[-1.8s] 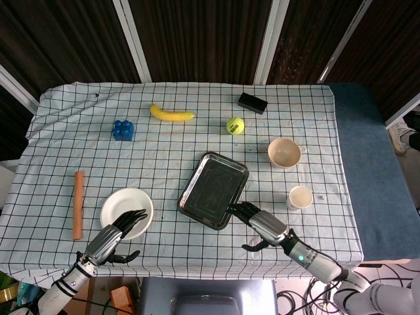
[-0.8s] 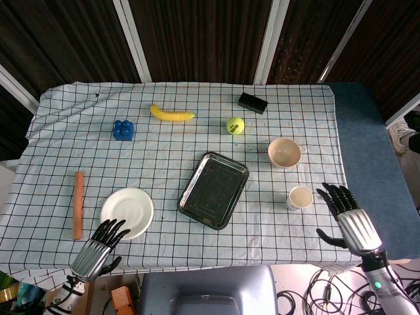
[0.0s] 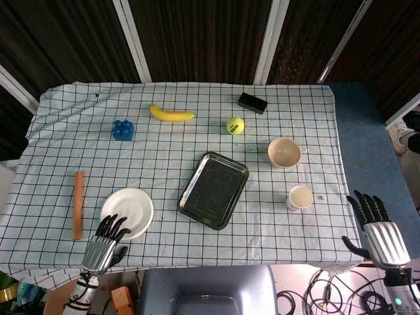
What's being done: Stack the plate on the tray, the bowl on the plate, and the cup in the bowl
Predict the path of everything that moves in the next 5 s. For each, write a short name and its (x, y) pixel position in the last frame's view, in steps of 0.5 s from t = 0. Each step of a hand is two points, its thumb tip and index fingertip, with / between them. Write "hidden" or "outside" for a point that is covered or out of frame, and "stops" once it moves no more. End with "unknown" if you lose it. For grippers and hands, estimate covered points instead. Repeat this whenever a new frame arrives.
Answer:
white plate: (127, 213) (128, 211) (128, 209) (129, 209) (128, 208) (123, 204) (128, 186) (178, 177) (202, 187) (211, 197) (207, 198)
left robot hand: (127, 247)/(131, 232) (126, 240)/(130, 229) (126, 236)/(130, 227) (126, 234)/(128, 228) (123, 232)/(125, 227) (113, 223)/(115, 218) (115, 206)/(116, 202) (163, 194)/(165, 190) (188, 203)/(191, 199) (196, 214)/(200, 198) (187, 218)/(194, 187)
right robot hand: (343, 236)/(346, 196) (342, 238)/(344, 198) (340, 240)/(342, 199) (339, 241)/(341, 200) (338, 242)/(339, 202) (338, 244)/(337, 203) (337, 243)/(338, 202) (343, 240)/(347, 198) (351, 237)/(358, 195) (356, 237)/(364, 194) (352, 240)/(357, 198)

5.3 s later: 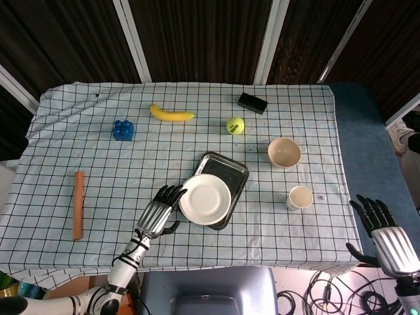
white plate: (205, 199) (205, 199) (205, 199) (205, 198) (209, 190) (213, 182) (213, 183) (212, 183) (214, 186) stops
left robot hand: (179, 221)/(187, 190) (117, 218)/(123, 187) (73, 232)/(76, 203) (67, 238)/(68, 207) (67, 239)/(68, 208) (69, 238)/(70, 208) (70, 238)/(71, 208) stops
right robot hand: (346, 243)/(350, 201) (301, 242)/(288, 213) (221, 238)/(204, 226) (196, 230)/(182, 219) (199, 215)/(190, 208) (214, 205)/(204, 193) (227, 203)/(214, 182) (226, 204)/(215, 187) (224, 207)/(214, 191) (228, 208)/(215, 189) (248, 194)/(234, 169)

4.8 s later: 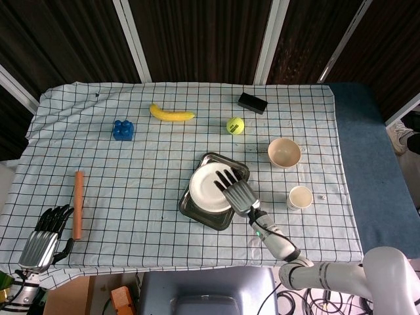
beige bowl: (284, 153) (284, 153) (284, 153) (285, 155) (282, 153) (251, 159) (219, 177) (215, 179) stops
right robot hand: (230, 205)/(214, 181) (276, 177)/(265, 151) (287, 172)/(281, 152) (285, 173)/(282, 159) (280, 169)/(278, 158) (253, 178)/(250, 166) (223, 193)/(218, 184) (222, 198)/(209, 178) (263, 207)/(250, 184) (303, 212)/(292, 190) (312, 213)/(304, 194)

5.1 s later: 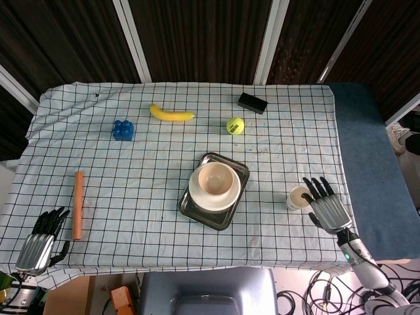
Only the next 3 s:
white paper cup: (299, 198) (299, 198) (297, 193) (258, 178) (220, 175) (215, 176) (216, 177)
right robot hand: (310, 213)/(302, 196) (297, 211)/(295, 201) (294, 205)/(292, 196) (256, 190)/(253, 181) (219, 186)/(215, 176) (220, 185)/(216, 172) (236, 194)/(226, 173)

